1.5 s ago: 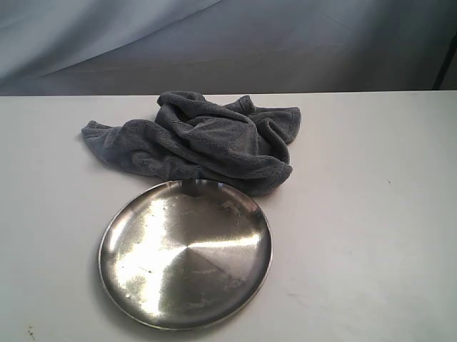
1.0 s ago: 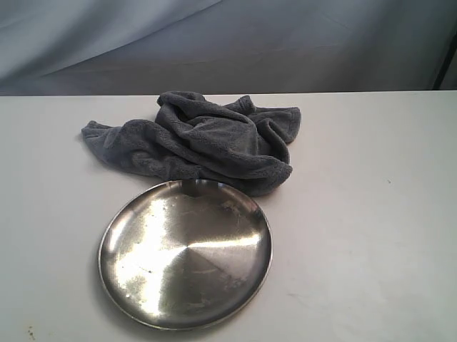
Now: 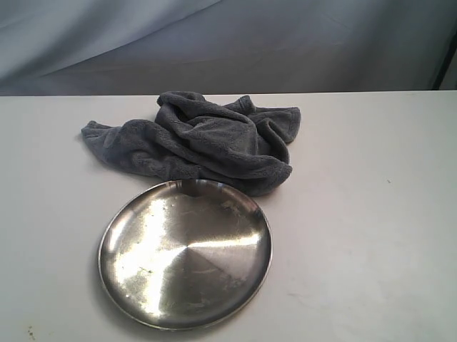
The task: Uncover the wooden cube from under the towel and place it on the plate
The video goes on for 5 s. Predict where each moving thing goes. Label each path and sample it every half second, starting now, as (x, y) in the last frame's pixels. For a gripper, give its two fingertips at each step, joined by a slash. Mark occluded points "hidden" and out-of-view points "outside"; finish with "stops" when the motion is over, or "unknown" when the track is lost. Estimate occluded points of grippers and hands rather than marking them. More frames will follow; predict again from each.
grey towel: (206, 143) (206, 143) (206, 143) (206, 143) (206, 143) (206, 143) (206, 143) (206, 143) (206, 143) (206, 144) (216, 137)
robot's left gripper: outside outside (125, 243)/(125, 243) (255, 178)/(255, 178) (187, 96)/(187, 96) (97, 119)/(97, 119) (214, 142)/(214, 142) (150, 114)/(165, 113) (142, 137)/(175, 130) (151, 150)/(170, 145) (167, 100)/(169, 99)

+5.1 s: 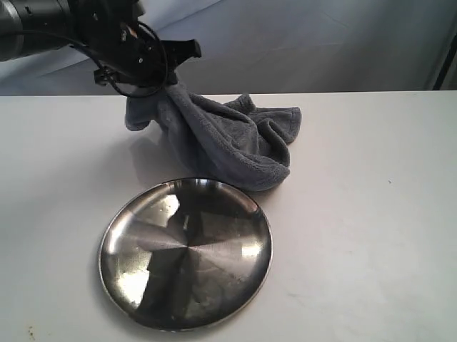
grey towel: (218, 135) (273, 145) (328, 154) (347, 181) (343, 214) (342, 219) (345, 223) stops
robot's left gripper: (180, 78)/(181, 78) (262, 52)/(264, 51) (388, 74)/(391, 74) outside (424, 249)/(426, 252) (402, 334)/(403, 337) (390, 306)/outside (374, 299)/outside (375, 286)/outside (387, 251)/outside (283, 81)/(344, 99)

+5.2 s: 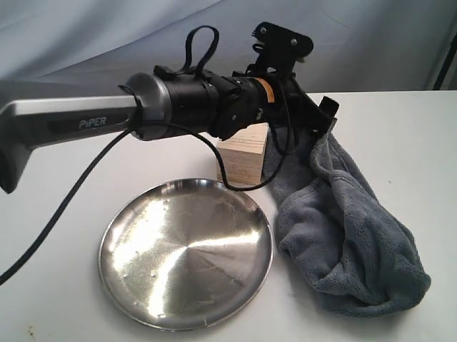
grey towel: (346, 224) (346, 224) (346, 224) (347, 228) (350, 230) (350, 231) (350, 232) (352, 233) (357, 237) stops
robot's left gripper: (282, 92)/(337, 116) (288, 116)/(335, 147) (292, 126)/(329, 149) (320, 146)/(324, 149) (400, 202)/(401, 202) (291, 94)/(327, 104) (295, 127)/(327, 141) (301, 156)/(303, 156) (380, 135)/(382, 136) (379, 185)/(403, 196) (341, 154)/(409, 190)

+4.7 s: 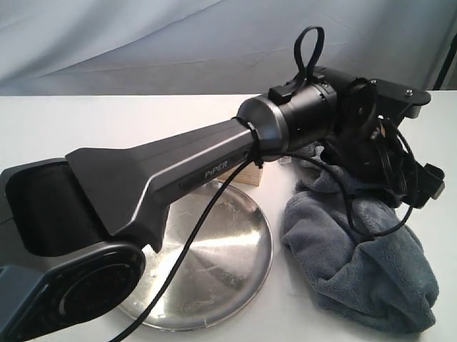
wooden cube: (242, 153) (242, 153) (242, 153) (242, 153) (242, 153) (242, 153) (242, 153) (242, 153) (243, 154) (248, 143) (259, 115)
robot's left gripper: (363, 170)/(431, 202) (305, 126)/(371, 156) (237, 95)/(298, 105) (220, 87)/(279, 97) (222, 118)/(277, 130) (223, 135)/(276, 147) (223, 154)/(274, 167) (223, 155)/(274, 167) (227, 155)/(270, 166) (230, 155)/(273, 165) (244, 113)/(292, 120)

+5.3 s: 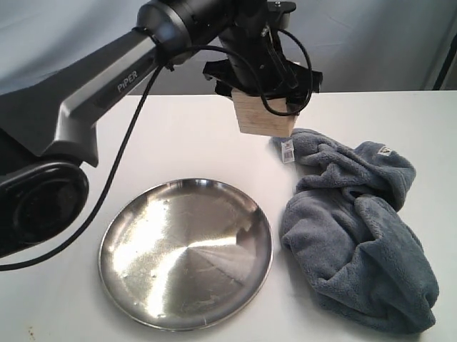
wooden cube: (266, 101) (224, 140) (182, 178) (170, 213) (178, 232) (183, 232) stops
robot's left gripper: (248, 105)/(299, 111) (189, 147)/(240, 164) (151, 181)/(206, 198) (153, 212)/(203, 231) (168, 232)/(215, 249) (170, 231)/(216, 248) (165, 229)/(214, 247) (169, 206)/(220, 222) (200, 146)/(216, 150) (131, 92)/(132, 92) outside

